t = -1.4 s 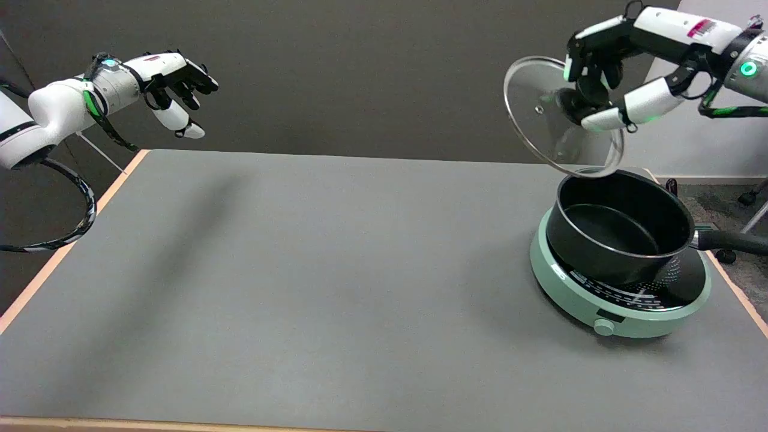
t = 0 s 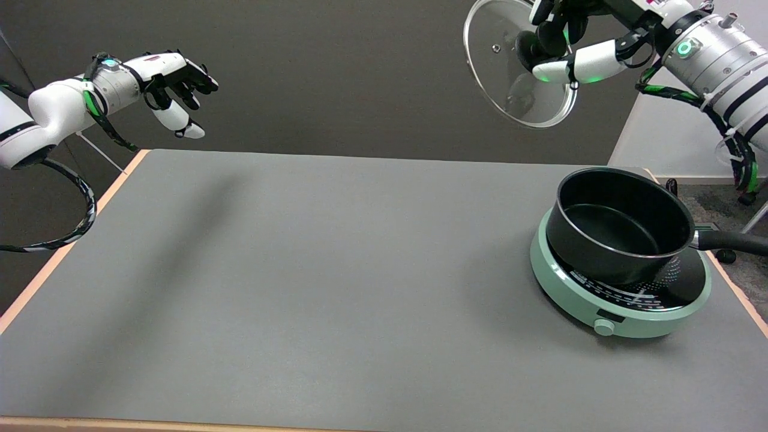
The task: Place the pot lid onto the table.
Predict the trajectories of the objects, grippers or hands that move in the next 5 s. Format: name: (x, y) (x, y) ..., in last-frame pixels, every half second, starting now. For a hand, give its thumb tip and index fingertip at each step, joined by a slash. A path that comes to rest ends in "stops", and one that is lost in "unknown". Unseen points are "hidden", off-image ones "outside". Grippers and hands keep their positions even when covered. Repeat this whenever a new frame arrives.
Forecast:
glass pot lid with black knob: (520, 60) (524, 64) (502, 76) (439, 97) (411, 118) (405, 139) (400, 160) (407, 177) (418, 193) (412, 202) (410, 229)
right robot hand: (536, 72)/(534, 23) (538, 76)/(536, 28) (514, 86)/(509, 41) (453, 104)/(441, 61) (423, 121)/(410, 83) (415, 137)/(403, 106) (406, 153)/(396, 129) (410, 170)/(401, 147) (417, 188)/(408, 164) (408, 200)/(400, 173) (407, 230)/(396, 198)

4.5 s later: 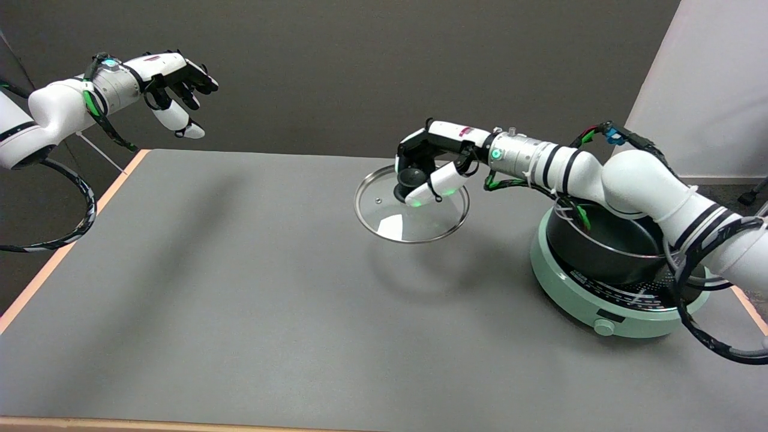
glass pot lid with black knob: (412, 202) (410, 229) (409, 256) (400, 288) (390, 335) (390, 355) (387, 357) (389, 350) stops
right robot hand: (408, 200)/(400, 173) (407, 230)/(396, 198) (407, 259)/(392, 224) (398, 294)/(380, 254) (389, 341)/(368, 301) (389, 364)/(367, 323) (391, 364)/(365, 327) (394, 354)/(361, 312) (398, 329)/(362, 270) (413, 258)/(386, 196) (452, 155)/(446, 90)

